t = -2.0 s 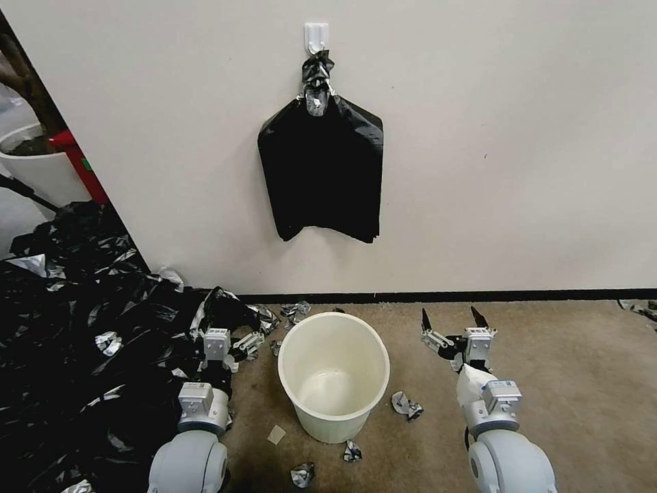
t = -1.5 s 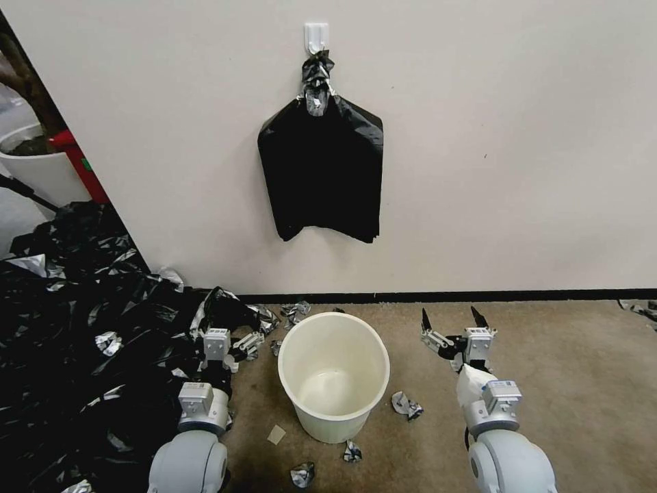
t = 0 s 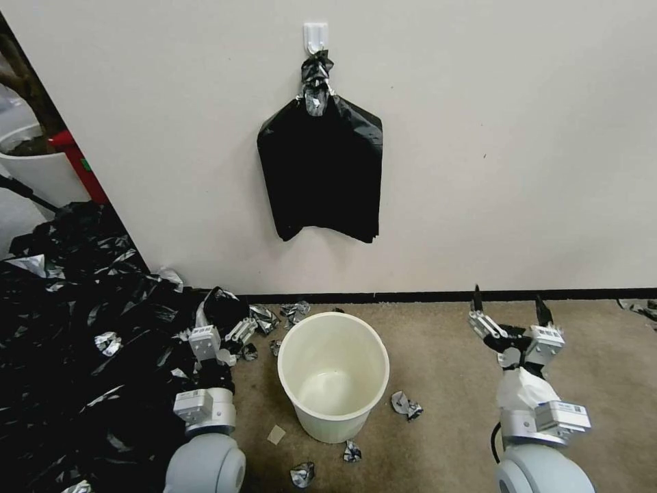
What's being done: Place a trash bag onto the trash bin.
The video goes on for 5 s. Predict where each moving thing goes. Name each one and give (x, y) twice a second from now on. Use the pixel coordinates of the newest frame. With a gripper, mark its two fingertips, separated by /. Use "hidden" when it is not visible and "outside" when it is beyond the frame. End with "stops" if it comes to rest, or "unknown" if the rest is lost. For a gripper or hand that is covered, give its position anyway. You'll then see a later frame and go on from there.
robot's left gripper: (198, 306)/(247, 297) (211, 285)/(265, 287) (203, 300)/(257, 299) (207, 299)/(261, 300) (191, 300)/(248, 298) (186, 302)/(244, 300) (189, 305)/(246, 303) (185, 309)/(241, 306) (183, 312)/(239, 309) (180, 311)/(234, 307) (176, 301)/(230, 297)
robot's right gripper: (535, 295)/(477, 286) (463, 263)/(414, 269) (363, 184)/(332, 176) (337, 122)/(311, 101) (329, 112)/(301, 89) (321, 91)/(306, 77) (314, 85)/(314, 84) (312, 89)/(312, 89) (313, 130)/(313, 130) (306, 216)/(306, 216) (307, 255)/(307, 256)

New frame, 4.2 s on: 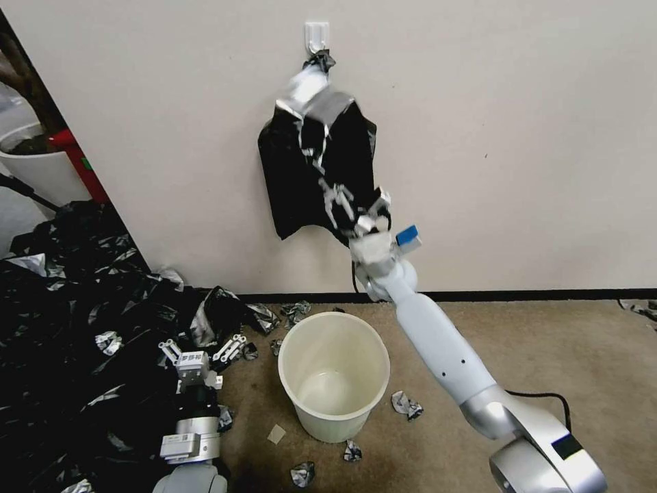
black trash bag: (321, 157) (320, 164) (317, 170) (323, 165) stops
robot's left gripper: (182, 312)/(237, 308) (177, 309)/(232, 305) (174, 298)/(228, 294) (175, 298)/(230, 294) (179, 300)/(233, 297) (169, 307)/(225, 301) (164, 308)/(219, 301) (168, 308)/(223, 301) (167, 310)/(221, 302) (167, 306)/(221, 299) (172, 305)/(225, 299)
robot's right gripper: (311, 160)/(311, 160) (305, 239)/(305, 239) (312, 263)/(312, 263) (337, 228)/(334, 231) (422, 202)/(385, 212) (359, 164)/(311, 197) (361, 175)/(326, 207) (363, 162)/(331, 201) (343, 174)/(327, 206) (358, 174)/(347, 199) (357, 171)/(337, 204)

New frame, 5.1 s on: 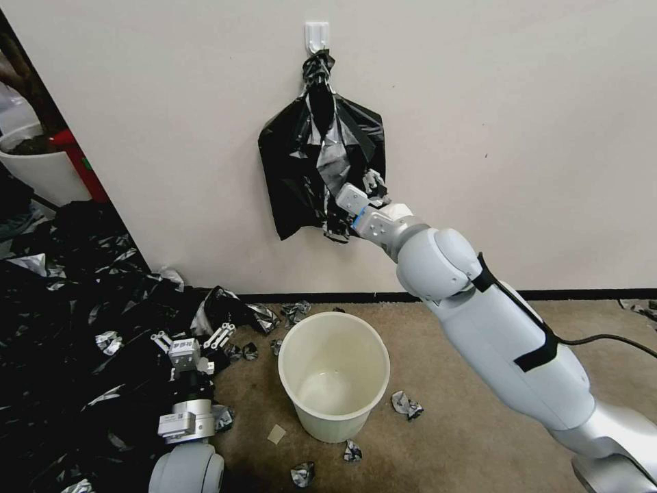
black trash bag: (326, 164) (324, 164) (325, 162) (326, 161) (326, 160) (328, 161) (331, 171) (334, 196) (338, 220) (341, 249) (343, 287)
robot's left gripper: (171, 305)/(225, 299) (172, 305)/(225, 299) (173, 284)/(225, 278) (217, 170)/(263, 185) (293, 140)/(328, 172) (314, 163)/(339, 191) (314, 175)/(322, 182) (297, 183)/(297, 184) (275, 209)/(275, 209) (289, 234)/(290, 234) (294, 266)/(295, 266)
robot's right gripper: (353, 171)/(335, 201) (340, 171)/(332, 185) (347, 169)/(347, 169) (342, 156)/(342, 156) (346, 152)/(345, 152) (348, 150)/(348, 150) (355, 151)/(355, 151) (375, 173)/(375, 173) (401, 225)/(401, 225) (405, 257)/(405, 257) (401, 282)/(400, 282)

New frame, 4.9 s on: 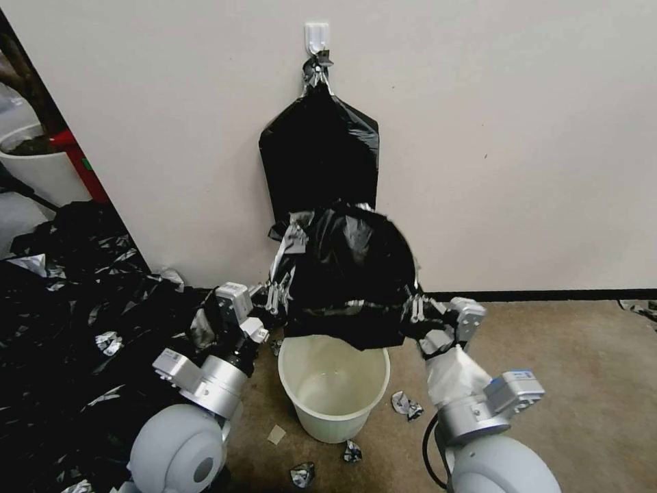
black trash bag: (344, 277) (342, 328) (340, 347) (337, 361) (333, 371) (333, 385) (333, 390) (333, 390) (331, 391) stops
robot's left gripper: (294, 259)/(294, 259) (299, 306)/(300, 306) (298, 340)/(298, 340) (281, 361)/(281, 361) (269, 378)/(269, 378) (273, 392)/(273, 392) (281, 392)/(281, 392) (269, 397)/(280, 399) (251, 379)/(291, 384) (210, 336)/(264, 329) (175, 321)/(229, 307)
robot's right gripper: (405, 272)/(405, 272) (399, 318)/(399, 318) (401, 355)/(401, 355) (398, 380)/(398, 380) (392, 402)/(392, 402) (396, 413)/(395, 413) (397, 404)/(396, 404) (399, 415)/(385, 418) (399, 374)/(358, 382) (390, 318)/(353, 329) (379, 316)/(351, 326)

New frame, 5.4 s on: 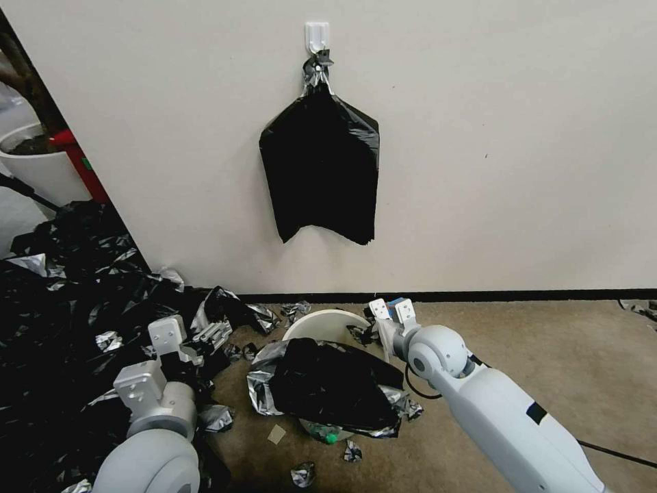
black trash bag: (325, 386) (322, 362) (324, 348) (329, 349) (330, 349) (332, 349) (335, 348) (337, 343) (338, 333) (339, 322) (340, 313)
white trash bin: (334, 374) (343, 360) (351, 353) (354, 354) (355, 354) (355, 354) (356, 354) (354, 350) (347, 340) (340, 330) (338, 318)
robot's left gripper: (168, 324)/(222, 309) (181, 321)/(232, 307) (198, 320)/(247, 308) (190, 313)/(237, 300) (234, 300)/(274, 291) (277, 318)/(313, 312) (304, 341)/(334, 337) (311, 350)/(321, 349) (305, 345)/(306, 345) (303, 302)/(304, 302) (293, 287)/(294, 286)
robot's right gripper: (361, 321)/(348, 327) (386, 339)/(384, 338) (402, 343)/(393, 338) (372, 306)/(340, 304) (358, 338)/(334, 337) (352, 332)/(350, 331) (359, 323)/(359, 323) (370, 314)/(370, 314) (393, 297)/(393, 297) (407, 340)/(406, 340) (379, 386)/(369, 385)

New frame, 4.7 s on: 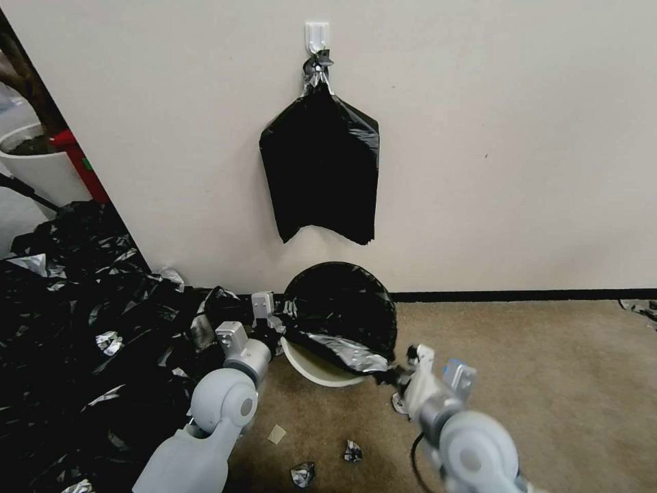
black trash bag: (340, 318) (340, 310) (338, 303) (336, 294) (338, 294) (341, 298) (333, 297) (345, 312) (357, 324) (364, 329) (368, 332)
white trash bin: (338, 326) (338, 312) (336, 305) (335, 296) (337, 296) (341, 298) (333, 296) (345, 311) (357, 323) (364, 328) (368, 331)
robot's left gripper: (298, 289)/(299, 289) (292, 288)/(293, 288) (288, 289)/(289, 289) (287, 284)/(288, 284) (289, 288)/(290, 287) (297, 295)/(298, 295) (285, 287)/(285, 287) (298, 300)/(299, 300) (307, 305)/(308, 305) (314, 303)/(315, 303) (320, 306)/(321, 306)
robot's right gripper: (374, 360)/(374, 360) (395, 386)/(375, 385) (387, 340)/(347, 370) (372, 340)/(347, 361) (340, 352)/(338, 355) (351, 353)/(351, 353) (354, 387)/(351, 405) (343, 307)/(330, 324) (350, 290)/(350, 290) (368, 293)/(368, 293) (360, 305)/(360, 305)

